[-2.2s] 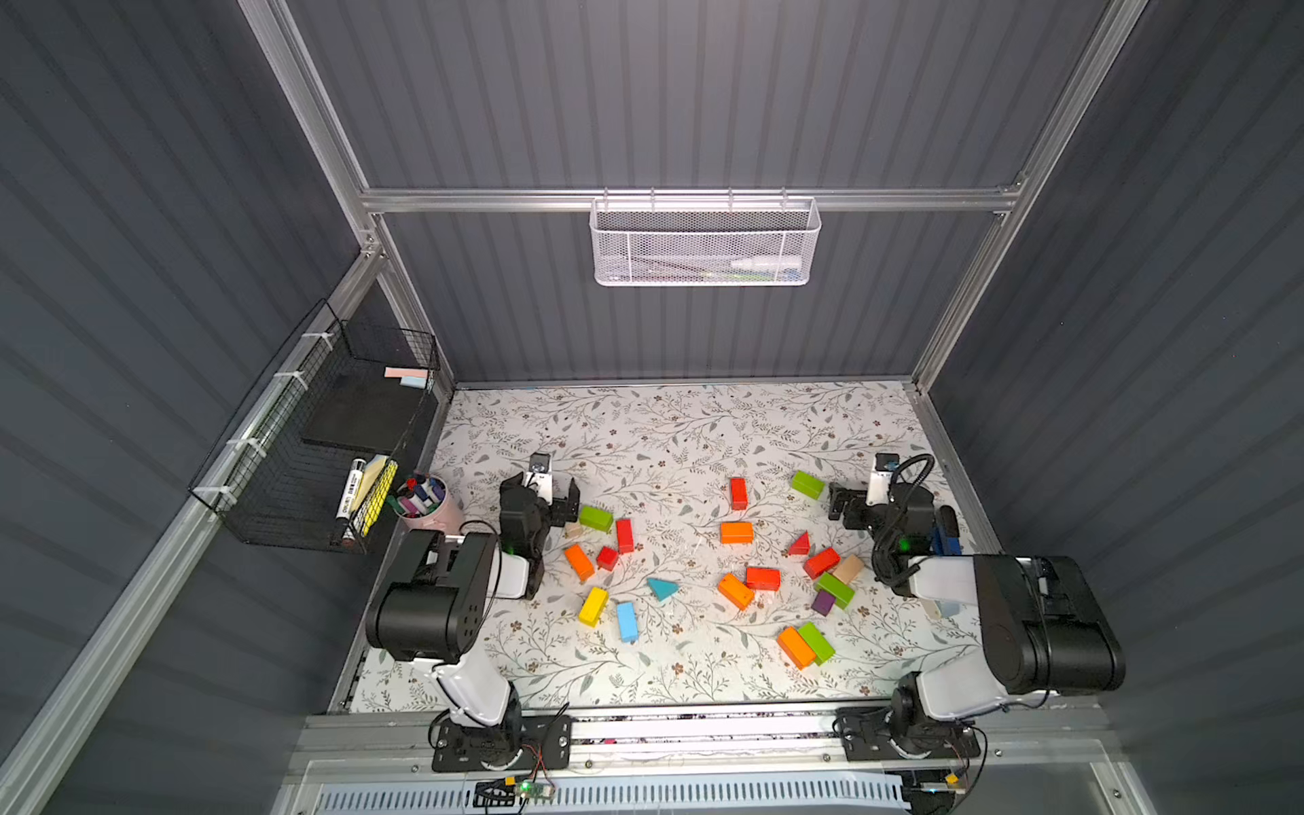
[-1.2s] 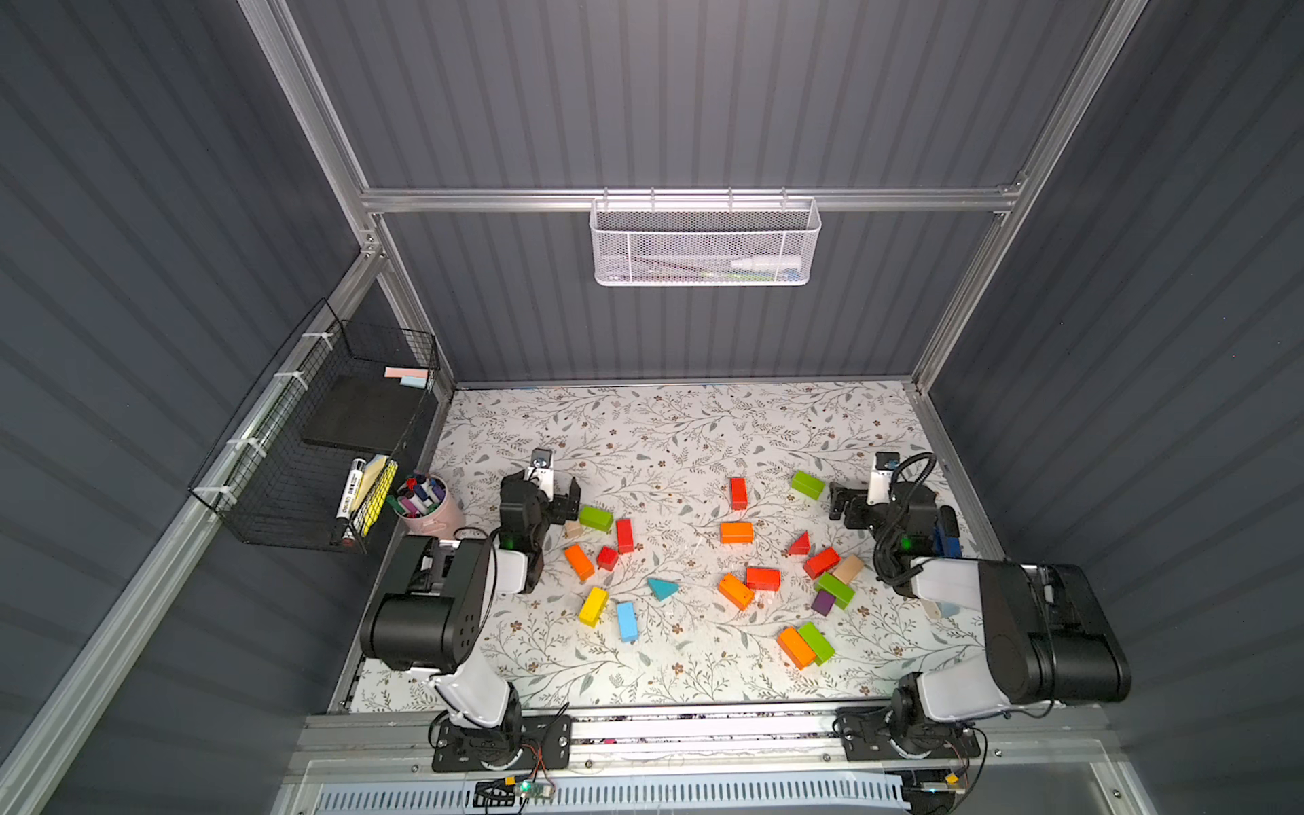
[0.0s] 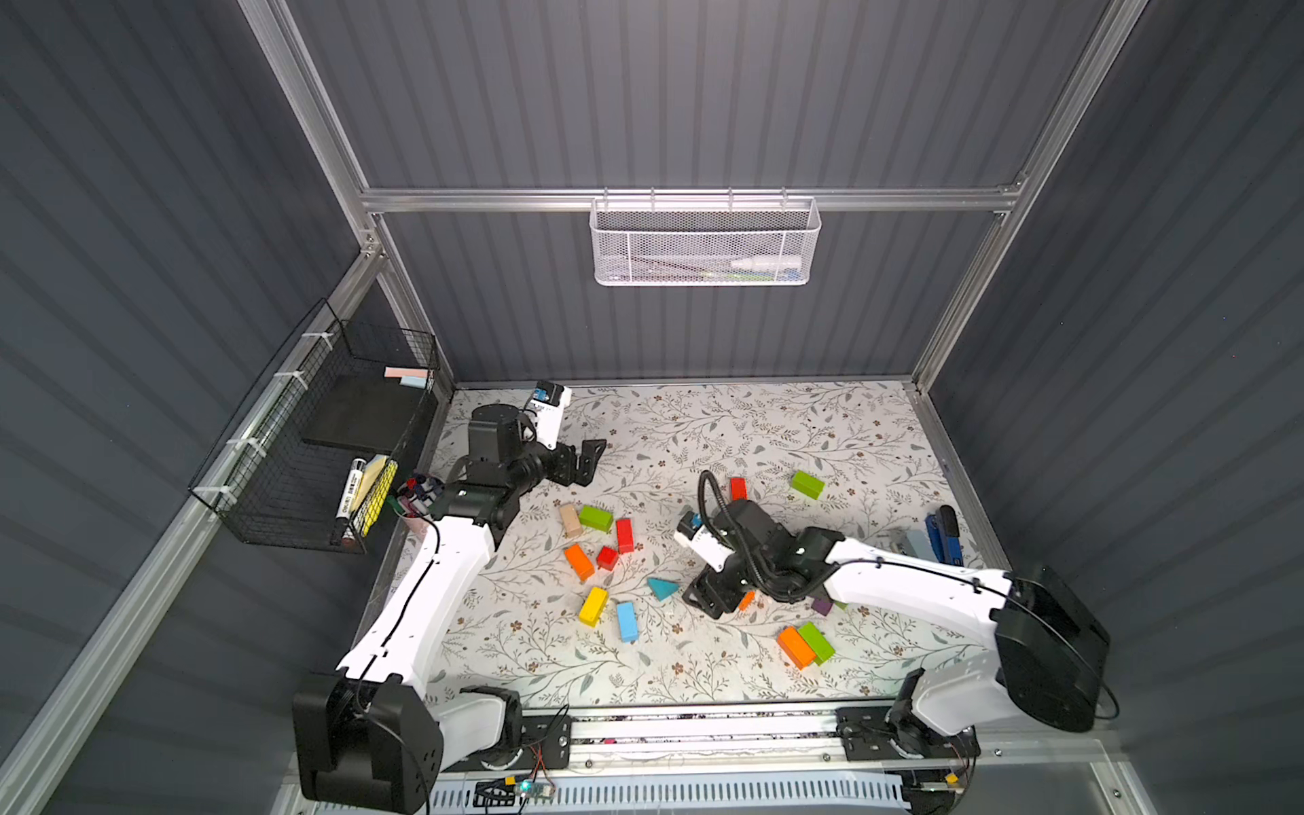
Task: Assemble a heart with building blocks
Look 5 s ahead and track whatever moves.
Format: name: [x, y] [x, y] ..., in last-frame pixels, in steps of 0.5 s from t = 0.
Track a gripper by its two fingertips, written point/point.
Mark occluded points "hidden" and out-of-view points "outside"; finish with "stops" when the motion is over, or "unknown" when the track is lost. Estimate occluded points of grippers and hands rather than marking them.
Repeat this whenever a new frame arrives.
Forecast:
teal triangular block: [662, 587] hidden hidden hidden hidden hidden hidden hidden hidden hidden [638, 518]
red rectangular block: [623, 534] [623, 534] [623, 534] [623, 534] [623, 534] [623, 534] [620, 534] [604, 534] stops
robot's right gripper: [686, 596]/[707, 567] [655, 597]/[666, 571] [656, 605]/[663, 583] [654, 599]/[661, 579] [653, 598]/[659, 580] [654, 582]/[659, 566] [647, 535]/[652, 522] [613, 534]/[617, 520] [631, 528]/[635, 514] [638, 536]/[649, 506] [641, 516]/[661, 502]

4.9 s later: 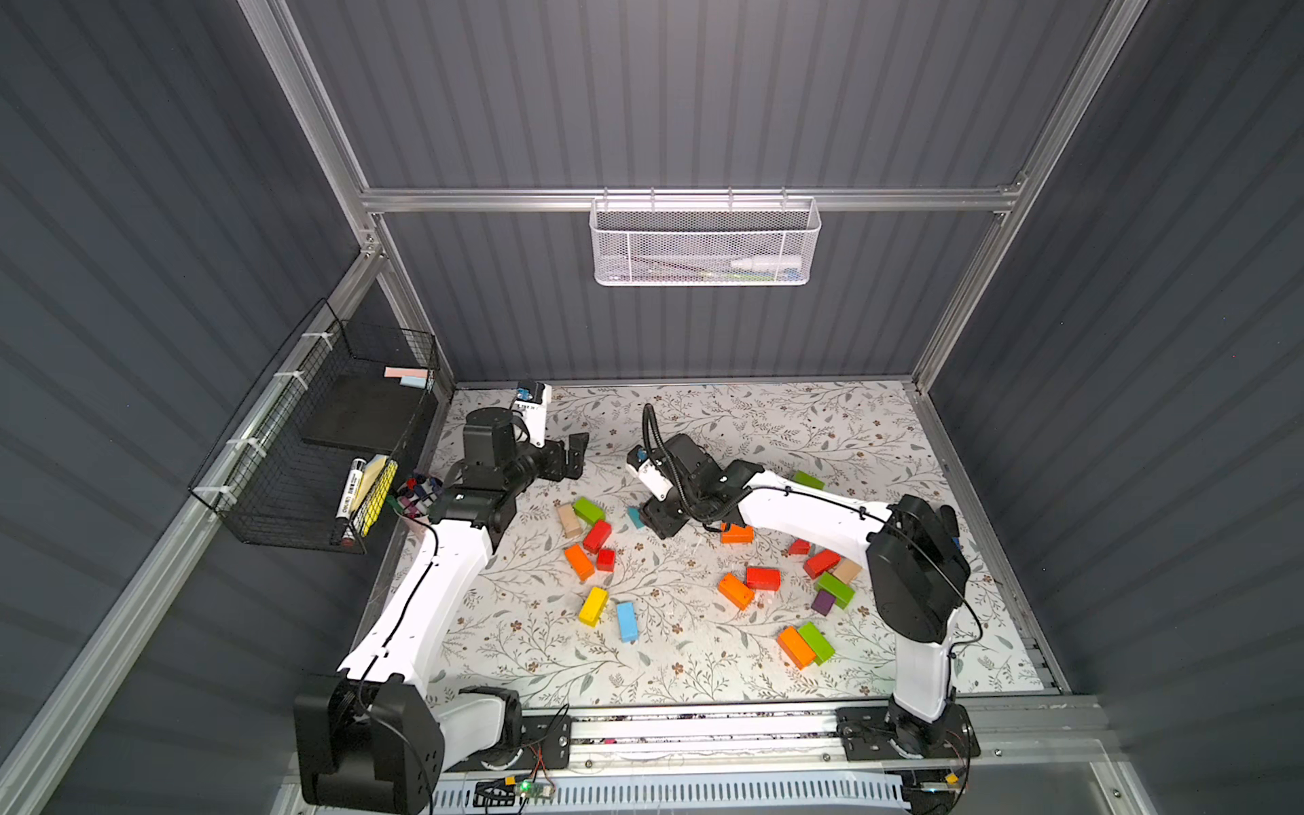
robot's left gripper: [537, 430]/[586, 436] [534, 428]/[584, 433] [534, 428]/[584, 433] [534, 428]/[584, 433] [533, 430]/[583, 433] [548, 486]/[587, 471] [581, 506]/[608, 489] [584, 516]/[607, 500] [585, 521]/[606, 506] [589, 511]/[601, 502] [566, 494]/[577, 486]
robot's right gripper: [643, 517]/[663, 497] [654, 517]/[664, 515] [655, 524]/[659, 524] [653, 514]/[657, 514] [654, 516]/[661, 516] [685, 537]/[696, 533] [708, 563]/[721, 558] [709, 561]/[722, 555] [710, 564]/[722, 558] [703, 563]/[715, 557] [635, 537]/[647, 534]

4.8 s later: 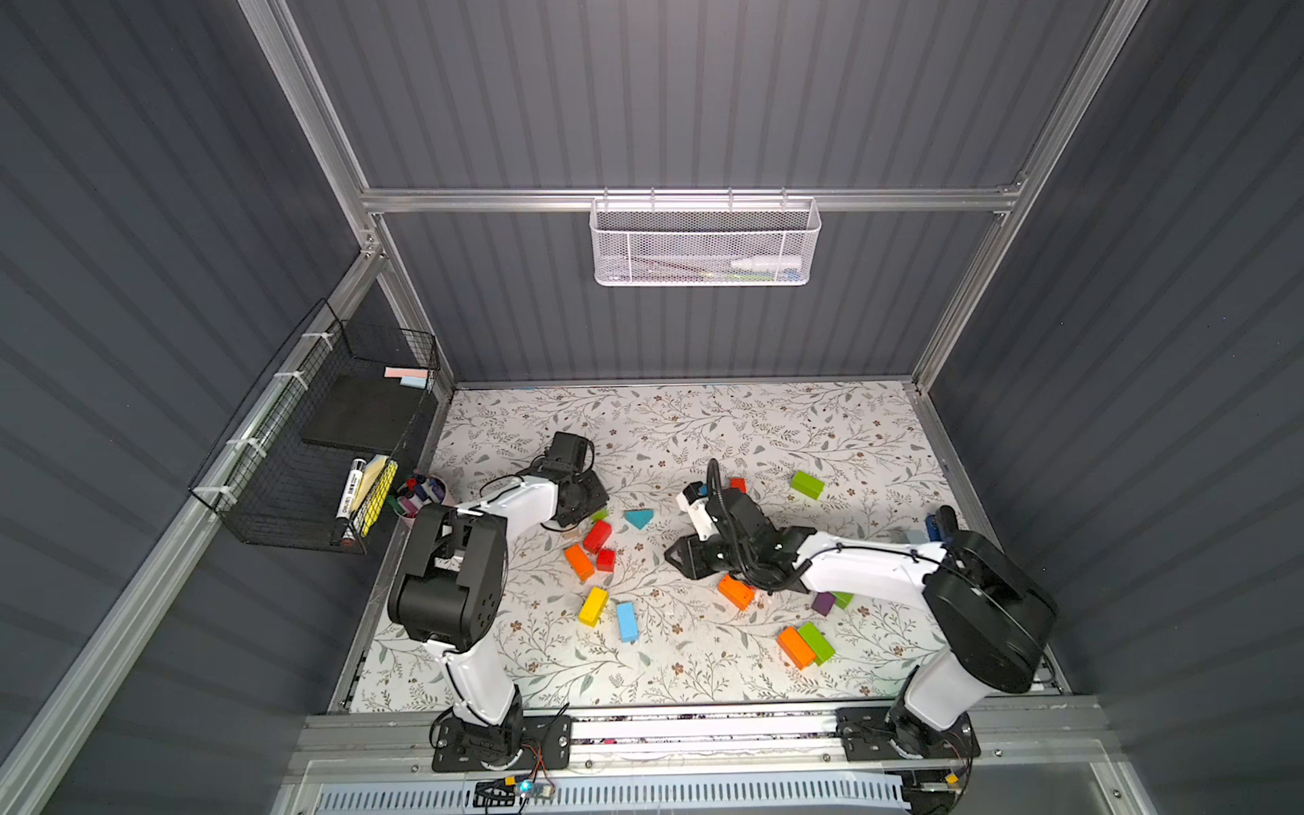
green rectangular block: [593, 511] [536, 473] [526, 469] [526, 469] [526, 469] [530, 475] [565, 509] [592, 523] [619, 538] stops
red rectangular block: [597, 536] [597, 536] [597, 536] [593, 540] [591, 576] [581, 601] stops
small red cube: [605, 558] [605, 558] [605, 558] [605, 558] [610, 582] [601, 601] stops
robot's left gripper: [586, 507]/[597, 499] [529, 470]/[540, 461] [515, 465]/[526, 456] [514, 464]/[526, 455] [515, 464]/[527, 455] [520, 472]/[532, 464] [581, 509]/[593, 502] [608, 521]/[620, 513] [612, 534]/[624, 527] [606, 533]/[618, 524] [598, 535]/[616, 521]
robot's right gripper: [665, 553]/[676, 549] [611, 522]/[624, 520] [584, 515]/[598, 513] [586, 528]/[600, 524] [585, 561]/[599, 556] [573, 571]/[588, 566] [636, 555]/[654, 543] [700, 555]/[725, 540] [709, 562]/[734, 545] stops

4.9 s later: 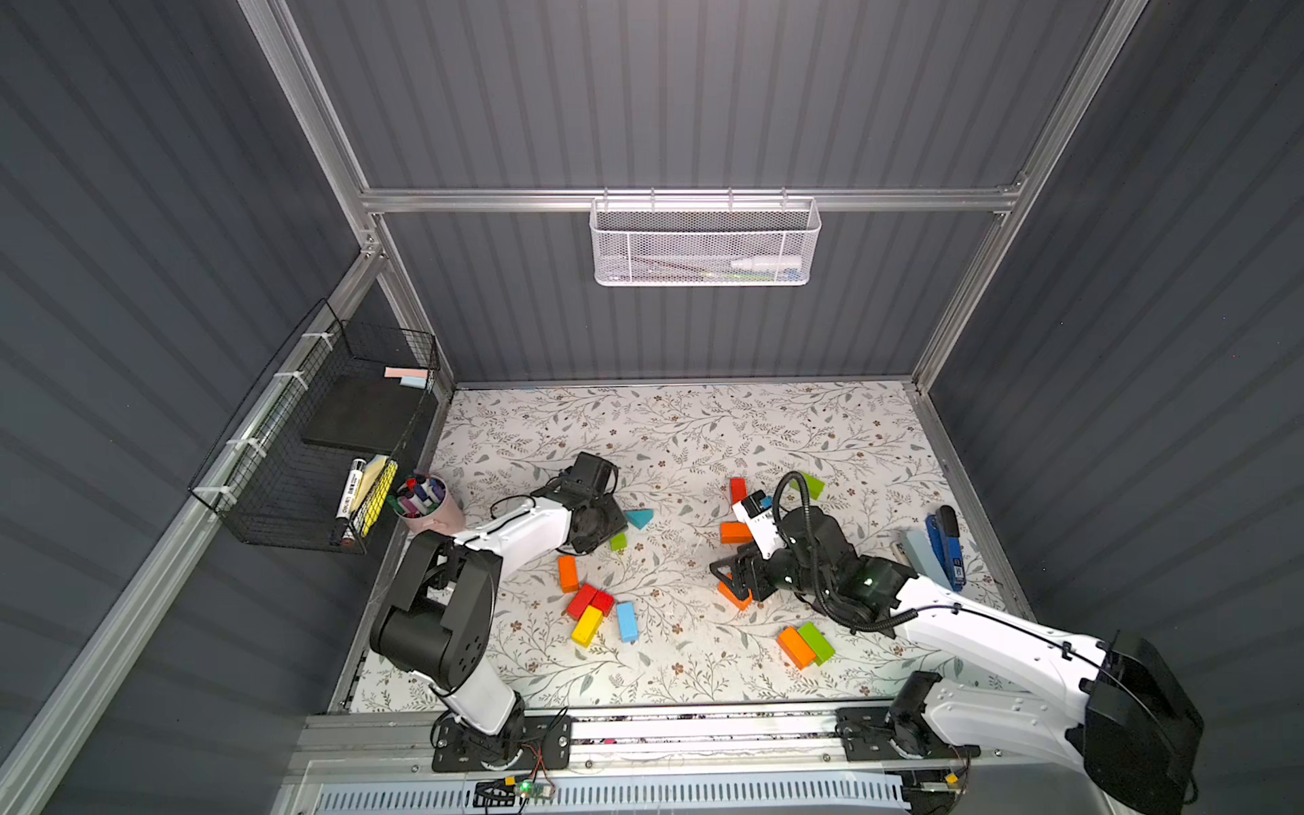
robot's left gripper: [600, 535]/[617, 522] [583, 526]/[602, 516] [589, 540]/[599, 537] [602, 539]/[613, 537] [596, 541]/[607, 539] [585, 513]/[604, 512] [574, 509]/[590, 508] [598, 539]/[610, 537] stops
robot's right gripper: [713, 565]/[738, 548] [716, 565]/[742, 547] [717, 566]/[743, 549] [720, 567]/[746, 551] [722, 567]/[748, 551] [702, 562]/[726, 554] [640, 543]/[651, 542] [636, 545]/[640, 545] [636, 534]/[639, 535] [636, 534]/[638, 534] [633, 548]/[635, 548]

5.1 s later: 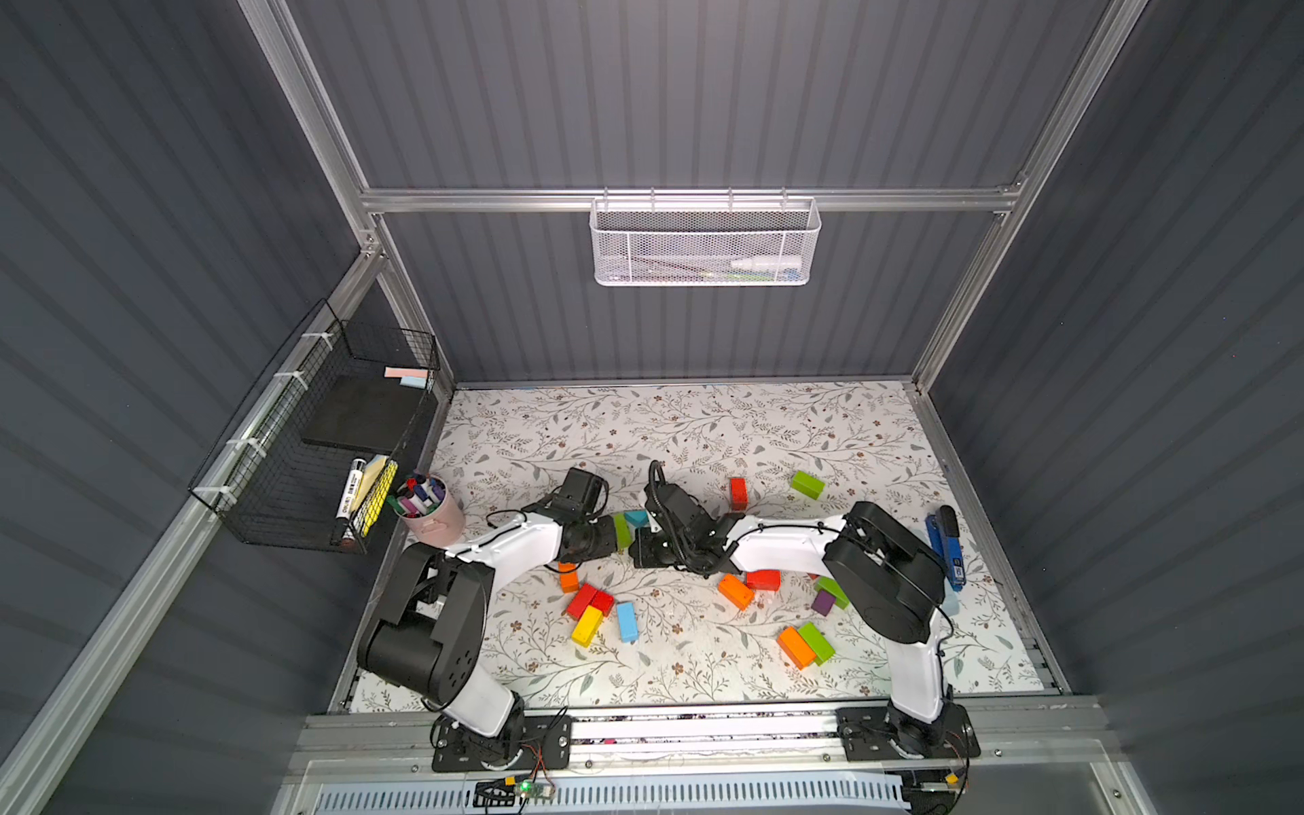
light blue rectangular block: [628, 621] [628, 621] [628, 621] [628, 621] [628, 621] [628, 621] hidden [628, 621] hidden hidden [674, 528]
robot's left gripper: [599, 547]/[608, 544] [600, 545]/[609, 542] [602, 541]/[610, 538] [601, 537]/[609, 534] [600, 528]/[608, 525] [559, 479]/[578, 473] [535, 467]/[560, 460] [541, 468]/[565, 462] [544, 469]/[566, 463] [546, 469]/[568, 464] [557, 477]/[574, 473]
robot's right gripper: [630, 549]/[632, 549] [626, 542]/[627, 542] [630, 526]/[632, 526] [629, 523]/[631, 523] [637, 528]/[641, 528] [635, 591]/[660, 582] [613, 617]/[640, 605] [621, 612]/[640, 605] [617, 616]/[640, 606] [636, 598]/[650, 594] [677, 526]/[690, 527]

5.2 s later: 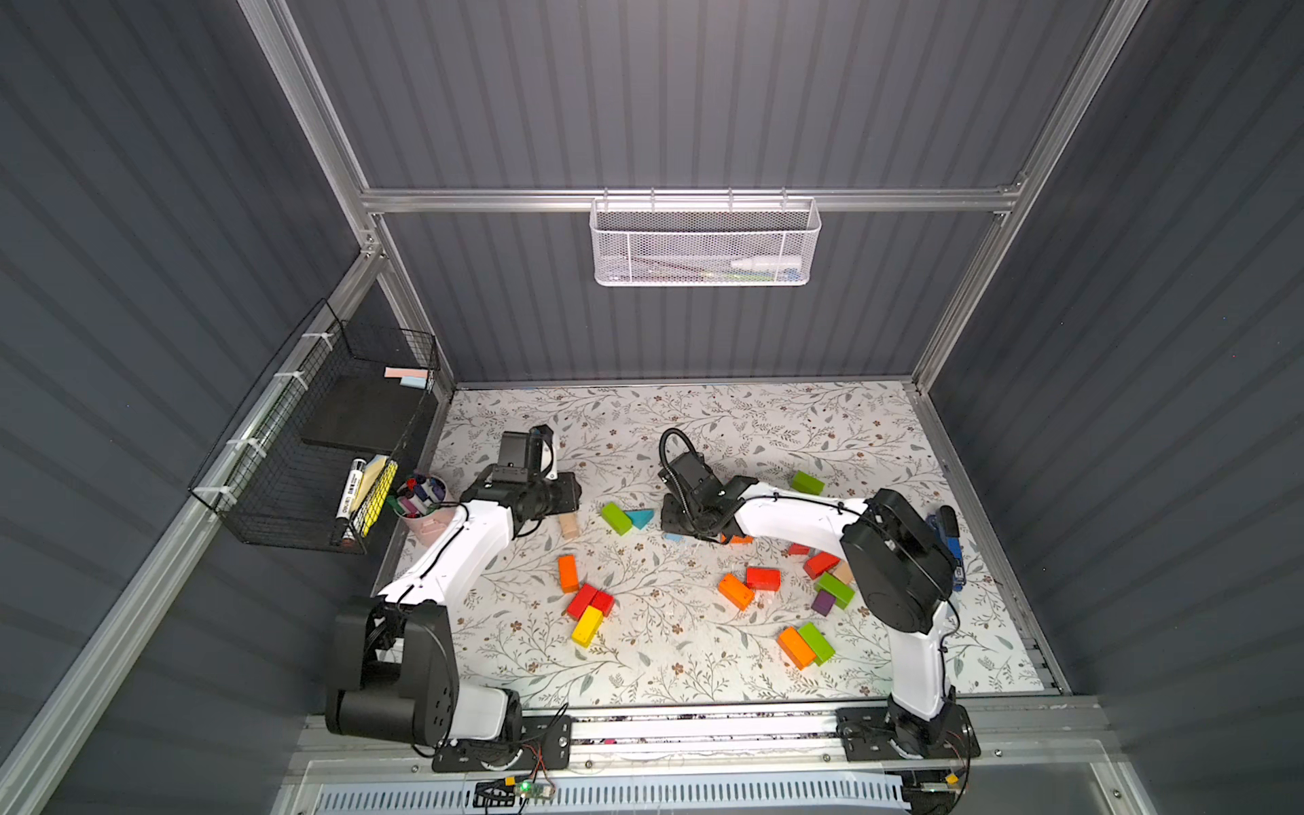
robot's left gripper: [564, 495]/[580, 491] [600, 522]/[610, 521] [598, 524]/[605, 523] [603, 531]/[604, 530] [610, 533]/[610, 533] [611, 530]/[611, 530] [611, 526]/[611, 526] [612, 526]/[612, 526] [608, 526]/[608, 526] [597, 513]/[597, 513] [596, 513]/[596, 513]
robot's right gripper: [667, 515]/[680, 517] [658, 514]/[677, 518] [677, 518]/[684, 518] [676, 527]/[676, 527] [671, 532]/[671, 532] [666, 529]/[666, 529] [665, 526]/[665, 526] [657, 533]/[657, 533] [647, 527]/[647, 527] stops

